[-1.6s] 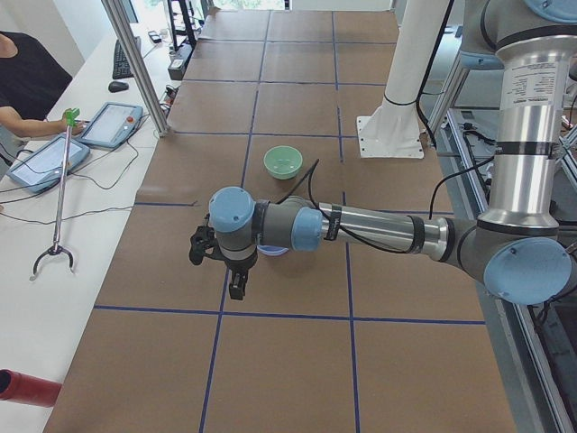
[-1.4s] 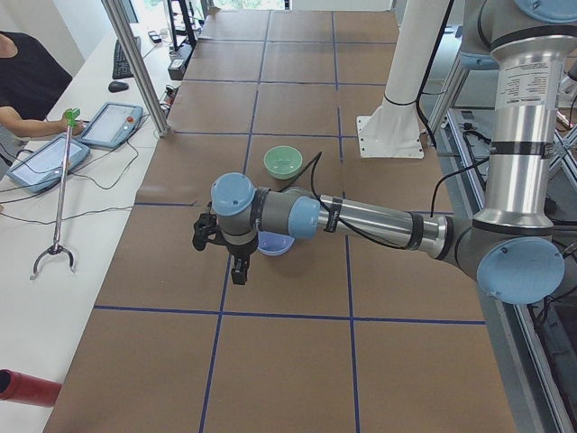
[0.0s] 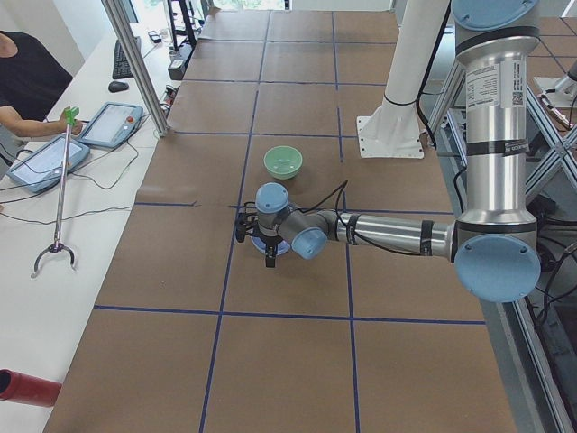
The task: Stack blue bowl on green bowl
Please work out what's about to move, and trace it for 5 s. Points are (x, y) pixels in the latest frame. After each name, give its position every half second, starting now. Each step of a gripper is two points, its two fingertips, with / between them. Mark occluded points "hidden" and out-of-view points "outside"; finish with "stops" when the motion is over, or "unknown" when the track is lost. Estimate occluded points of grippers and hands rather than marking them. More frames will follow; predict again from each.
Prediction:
blue bowl: (273, 235) (273, 235) (273, 230) (273, 219) (273, 190) (273, 160) (274, 141) (277, 141) (279, 144) (281, 150) (282, 154)
robot gripper: (270, 267)/(270, 258) (271, 264)/(271, 256) (270, 258)/(271, 252) (269, 245)/(270, 241) (272, 213)/(273, 209) (276, 181)/(275, 177) (279, 160)/(278, 156) (281, 159)/(280, 155) (284, 160)/(283, 157) (286, 164)/(284, 160) (279, 167)/(278, 163)

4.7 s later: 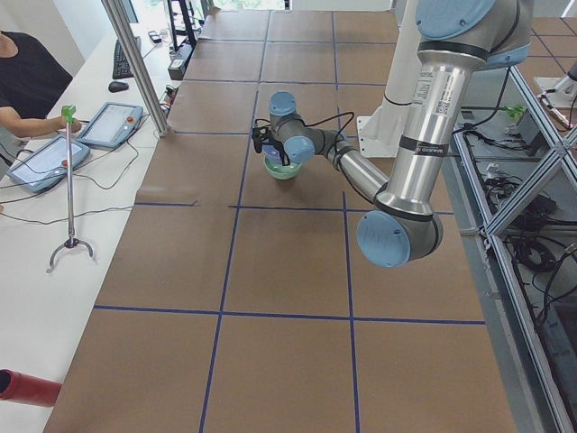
robot gripper: (287, 165)/(285, 161) (276, 168)/(275, 164) (265, 171)/(266, 166) (242, 211)/(244, 206) (229, 262)/(231, 258) (241, 313)/(242, 308) (250, 345)/(251, 339) (253, 340)/(253, 335) stops

